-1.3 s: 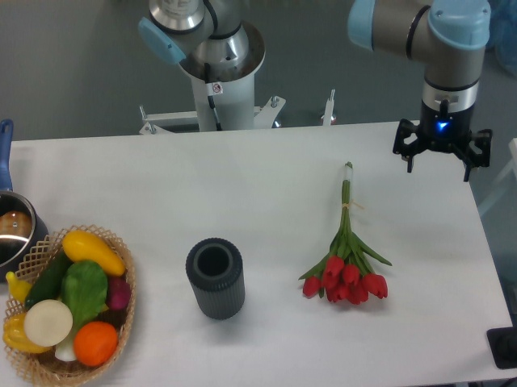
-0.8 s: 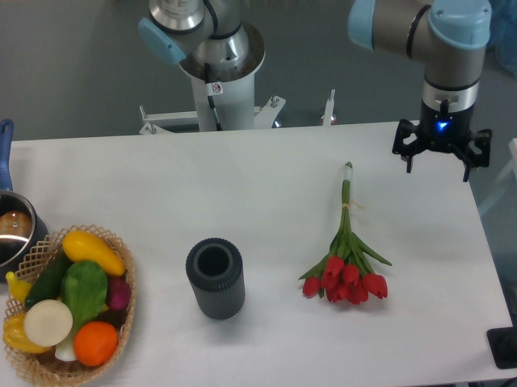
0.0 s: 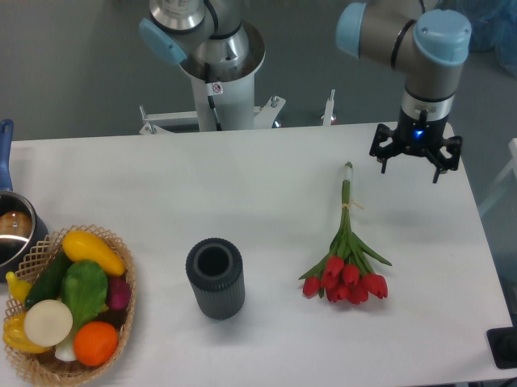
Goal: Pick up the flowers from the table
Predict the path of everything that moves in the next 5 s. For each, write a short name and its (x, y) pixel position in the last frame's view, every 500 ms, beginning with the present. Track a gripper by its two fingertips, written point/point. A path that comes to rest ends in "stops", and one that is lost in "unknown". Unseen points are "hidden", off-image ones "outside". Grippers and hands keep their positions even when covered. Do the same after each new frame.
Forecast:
bunch of red tulips: (346, 256) (346, 256) (346, 256) (346, 256) (346, 256) (346, 256) (345, 257) (343, 257) (342, 258) (365, 264) (392, 272)
gripper: (432, 178)/(385, 170) (407, 186)/(364, 177) (389, 199)/(348, 188) (377, 210)/(338, 197) (367, 219)/(329, 205) (361, 219)/(329, 208) (356, 220)/(332, 211) (350, 220)/(337, 215) (350, 220)/(341, 217) (368, 222)/(359, 220) (395, 233)/(384, 230)

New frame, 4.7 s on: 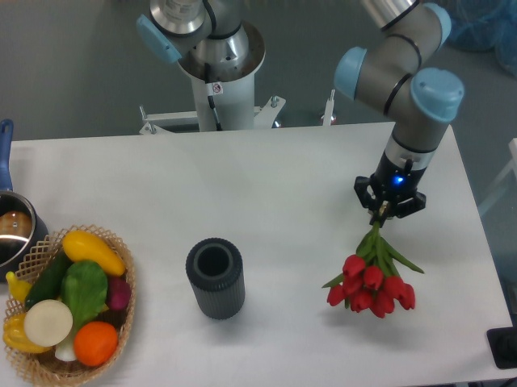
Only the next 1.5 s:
bunch of red tulips: (374, 267) (402, 275) (428, 261) (455, 248)
gripper: (381, 222)/(371, 219) (404, 232)/(393, 228) (435, 227)/(422, 223) (446, 220)/(432, 216)

